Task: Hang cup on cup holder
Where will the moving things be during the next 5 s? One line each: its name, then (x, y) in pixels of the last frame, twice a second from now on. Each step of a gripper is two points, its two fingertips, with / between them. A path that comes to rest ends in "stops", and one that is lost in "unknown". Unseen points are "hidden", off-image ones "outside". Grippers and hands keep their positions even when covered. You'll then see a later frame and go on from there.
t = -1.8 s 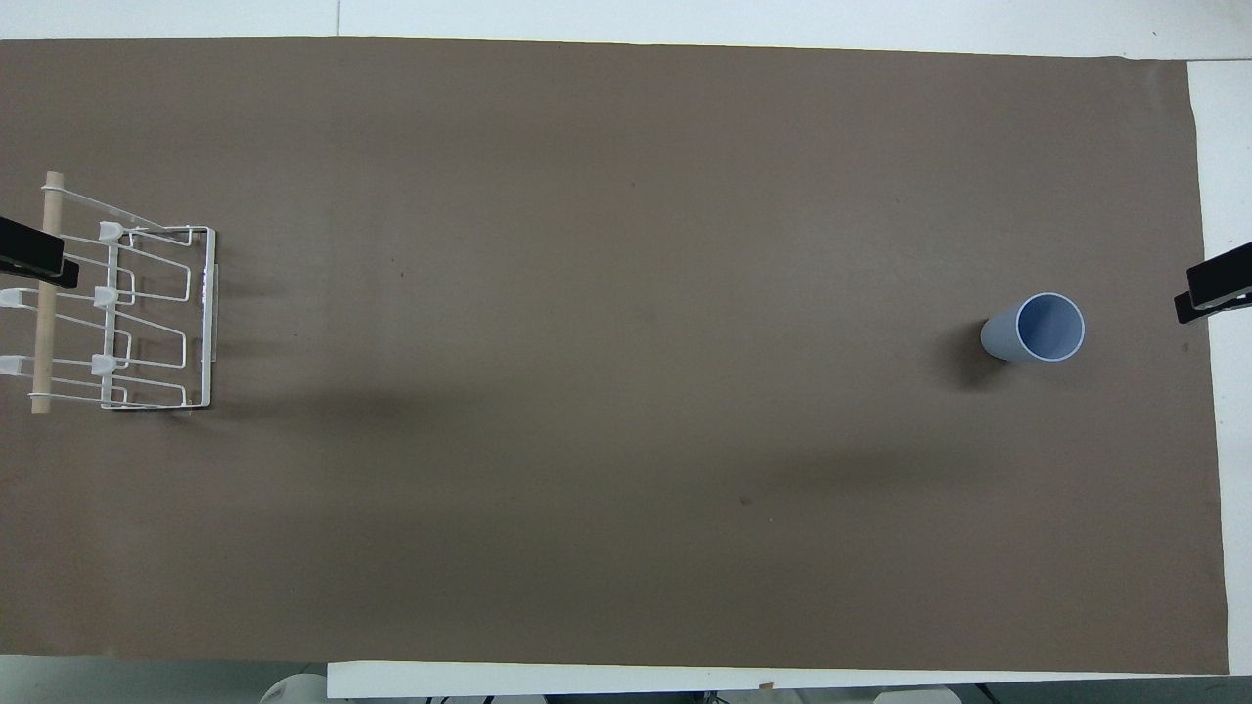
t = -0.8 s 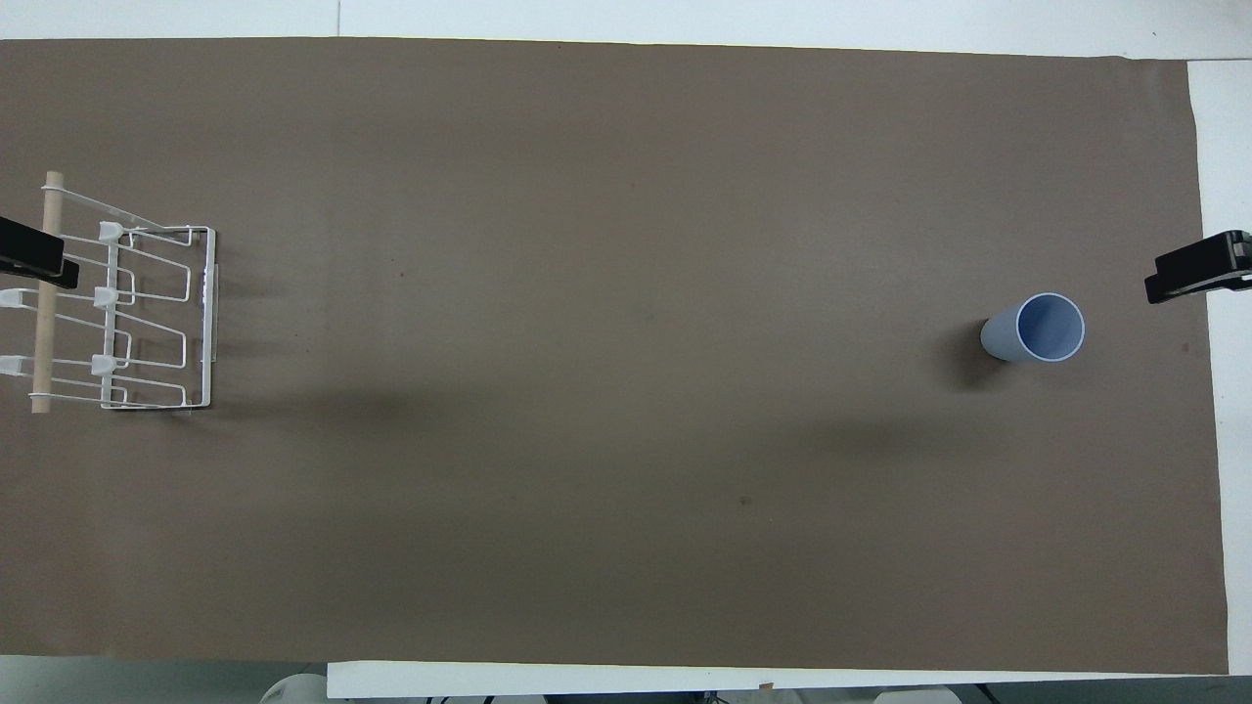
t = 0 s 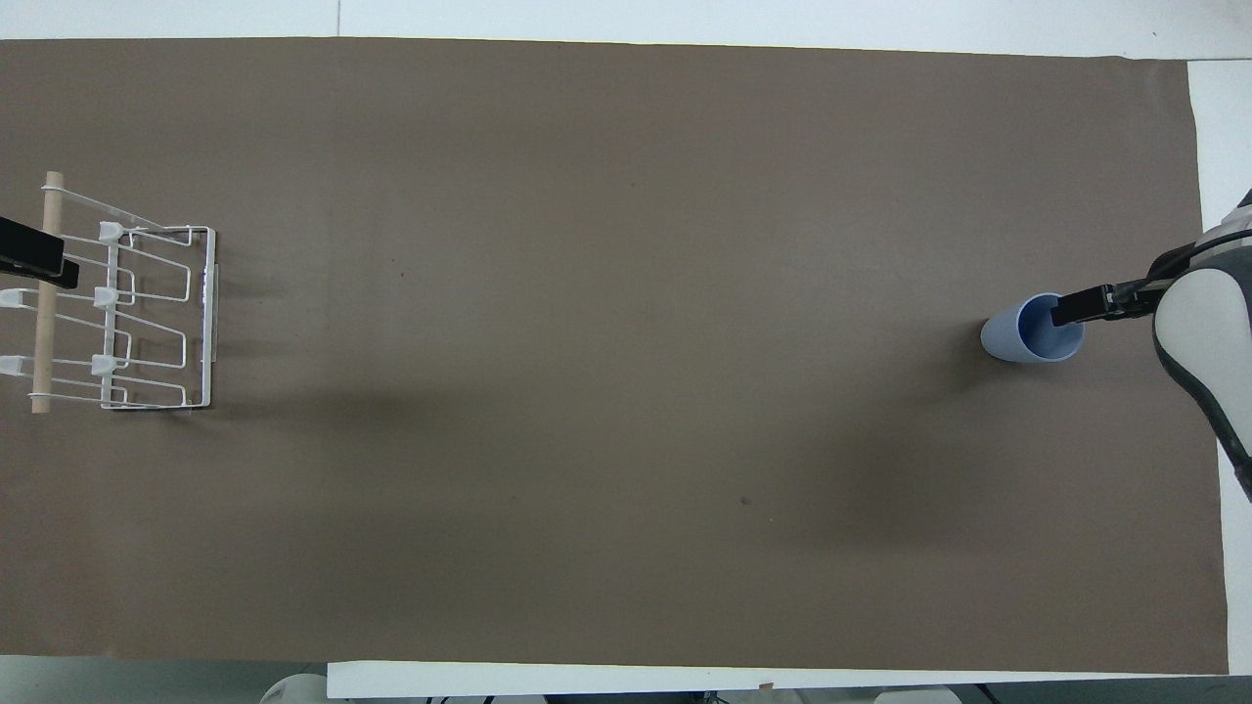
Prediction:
blue plastic cup: (1033, 329) (1033, 329) (1026, 325) (977, 307) (795, 266) (571, 263) (477, 280) (469, 284) (469, 284) (474, 281) (457, 263)
robot's left gripper: (62, 275)/outside (62, 275)/outside (62, 275)/outside (63, 275)/outside (173, 250)/(76, 287) (259, 213)/(209, 309) (247, 210)/(226, 323) (360, 219)/(354, 326) (425, 229)/(420, 327) (466, 248)/(461, 322) (454, 244)/(454, 316)
robot's right gripper: (1132, 311)/(1059, 319) (1099, 313)/(1032, 324) (1055, 323)/(1042, 326) (1032, 307)/(1029, 308) (823, 280)/(821, 279) (586, 279)/(583, 278) (503, 310)/(500, 308) (505, 308)/(503, 306) (506, 308)/(503, 306) (511, 305)/(508, 303) (528, 302)/(506, 286)

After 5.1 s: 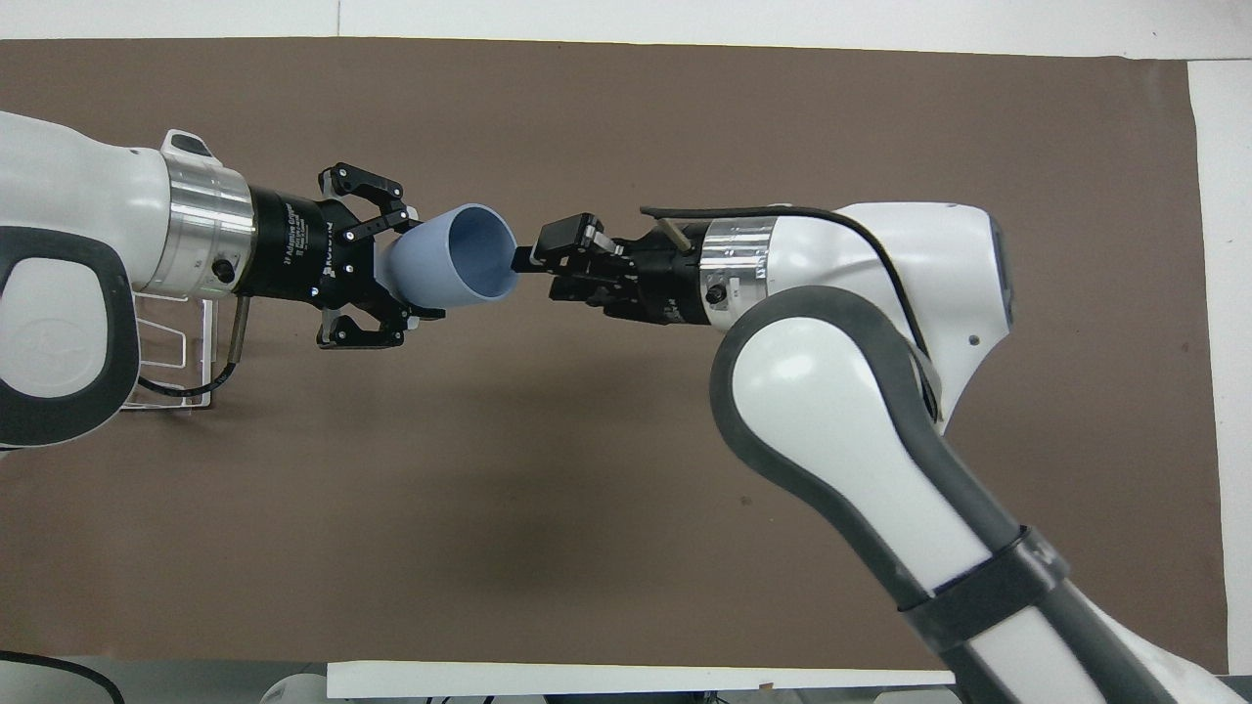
blue plastic cup: (452, 258) (344, 270) (223, 280) hidden (55, 192) (77, 207) (104, 223) hidden hidden (147, 248) (147, 248)
robot's left gripper: (433, 234)/(435, 306) (328, 232)/(320, 299) (175, 227)/(145, 289) (20, 124)/outside (15, 131)/outside (52, 173)/(33, 235) (74, 187)/(57, 251) (40, 142)/(25, 229) outside outside (123, 226)/(21, 260)
robot's right gripper: (561, 287)/(528, 262) (825, 230)/(764, 198) (1089, 267)/(988, 261) (1250, 328)/(1125, 323) outside/(1134, 324) outside/(1141, 325) outside/(1144, 328) stops

